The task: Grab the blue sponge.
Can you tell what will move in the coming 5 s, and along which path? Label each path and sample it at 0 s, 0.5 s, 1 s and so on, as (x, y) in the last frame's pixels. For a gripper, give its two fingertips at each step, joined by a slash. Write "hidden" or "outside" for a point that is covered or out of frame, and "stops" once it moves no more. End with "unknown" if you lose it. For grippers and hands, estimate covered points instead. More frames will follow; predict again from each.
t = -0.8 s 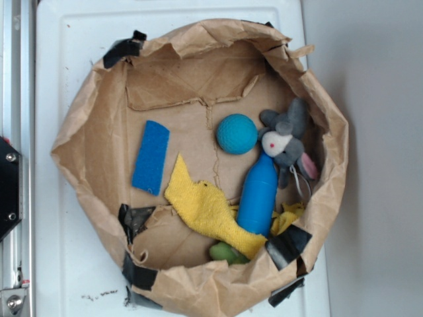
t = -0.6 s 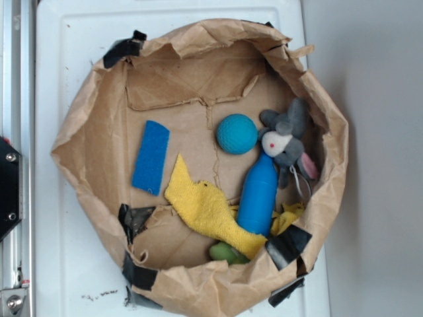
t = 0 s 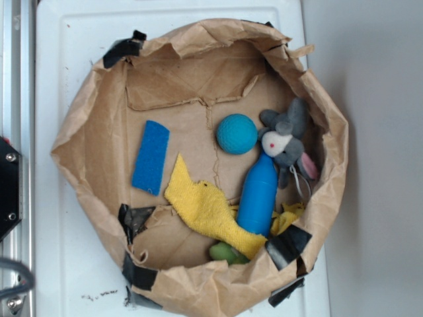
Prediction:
robot's right gripper: outside outside (63, 155)/(64, 264) (128, 150)/(170, 240) (133, 172)/(204, 226) (132, 177)/(203, 229) (142, 176)/(211, 225) (161, 164)/(222, 208) (156, 152)/(212, 189) (146, 154)/(199, 190) (140, 139)/(192, 174)

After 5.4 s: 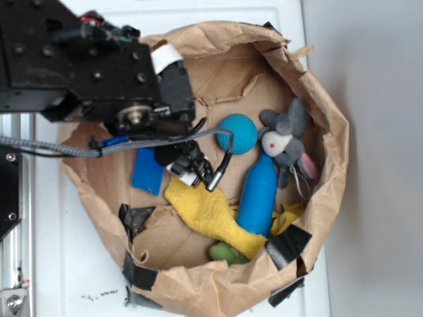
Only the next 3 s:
blue sponge: (151, 158) (154, 159) (157, 161) (158, 162) (159, 161) (160, 162) (161, 167)
yellow cloth: (223, 213) (223, 213) (223, 214) (222, 213) (221, 211) (223, 210) (233, 215)
blue plastic bottle: (258, 197) (258, 197) (258, 197) (258, 197) (258, 197) (256, 195) (249, 186)
robot's right gripper: (140, 146)/(190, 181) (148, 160)/(195, 192) (151, 162)/(197, 194) (158, 169)/(193, 194) (153, 168)/(183, 193) (162, 154)/(189, 192) (168, 151)/(194, 202)

